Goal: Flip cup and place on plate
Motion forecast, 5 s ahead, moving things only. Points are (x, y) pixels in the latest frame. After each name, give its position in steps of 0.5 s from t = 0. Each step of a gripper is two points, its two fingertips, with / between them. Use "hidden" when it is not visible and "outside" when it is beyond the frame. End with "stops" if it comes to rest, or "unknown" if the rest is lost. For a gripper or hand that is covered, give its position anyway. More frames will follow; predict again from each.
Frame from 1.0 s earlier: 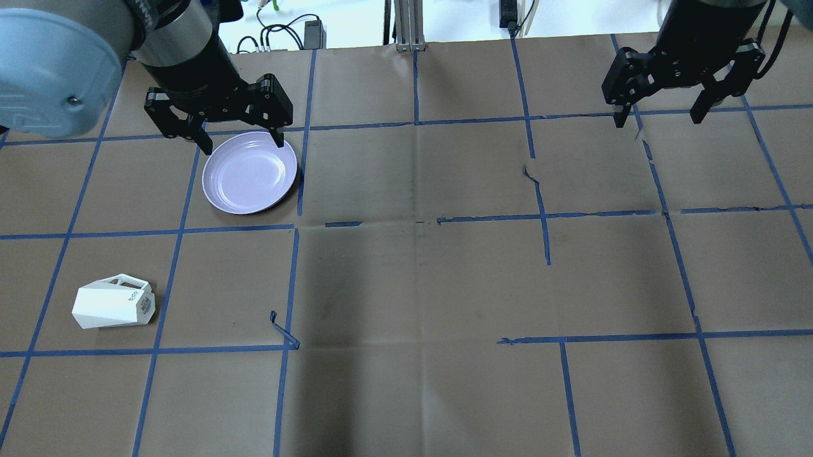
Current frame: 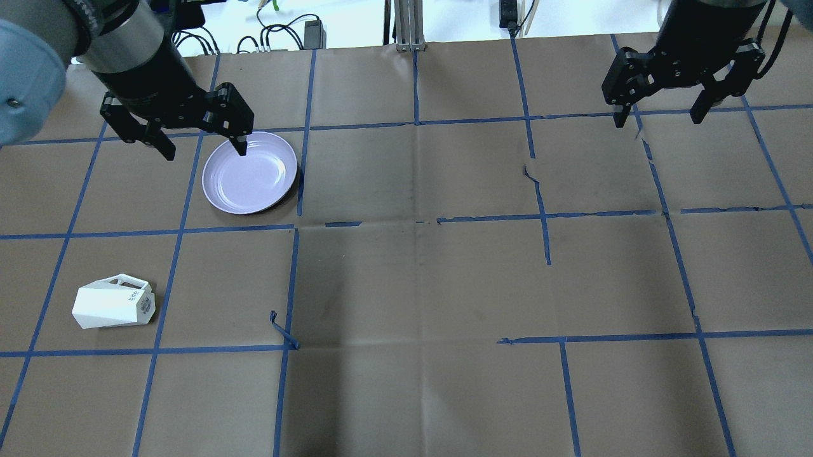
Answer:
white faceted cup: (113, 302) (113, 302) (113, 302) (113, 302) (113, 302) (113, 302) (113, 302) (113, 302) (113, 303) (112, 303) (90, 290)
robot's left gripper: (180, 155)/(245, 150) (74, 180)/(139, 180) outside outside outside (30, 298)/(31, 297) (71, 312)/(59, 309) (87, 312)/(68, 306) (94, 312)/(76, 308) (91, 310)/(87, 309) (66, 292)/(65, 291)

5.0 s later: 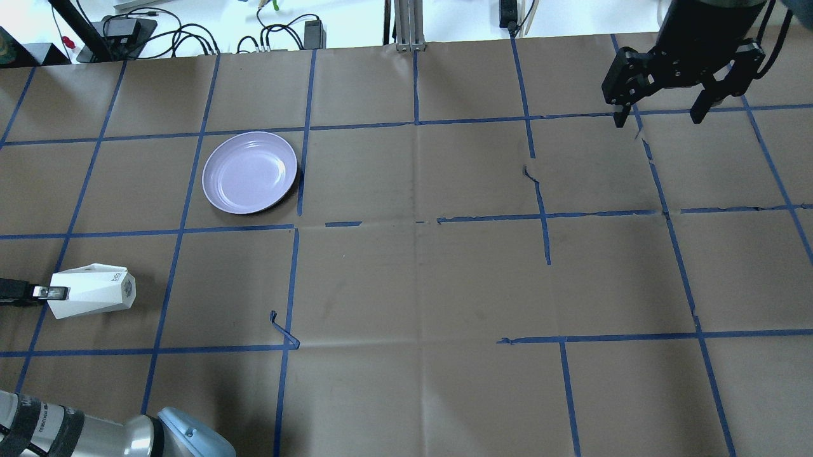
white faceted cup: (91, 291) (50, 263) (55, 225) (110, 163) (160, 135) (205, 118) (229, 145) (241, 161) stops
robot's left gripper: (68, 293)/(66, 292) (17, 255)/(14, 253) (32, 201)/(33, 199) (120, 152)/(123, 151) (203, 114)/(207, 114) (227, 109)/(230, 109) (245, 138)/(248, 139) (251, 160)/(254, 161) (237, 153)/(257, 156) (195, 133)/(246, 138) (194, 143)/(257, 142)

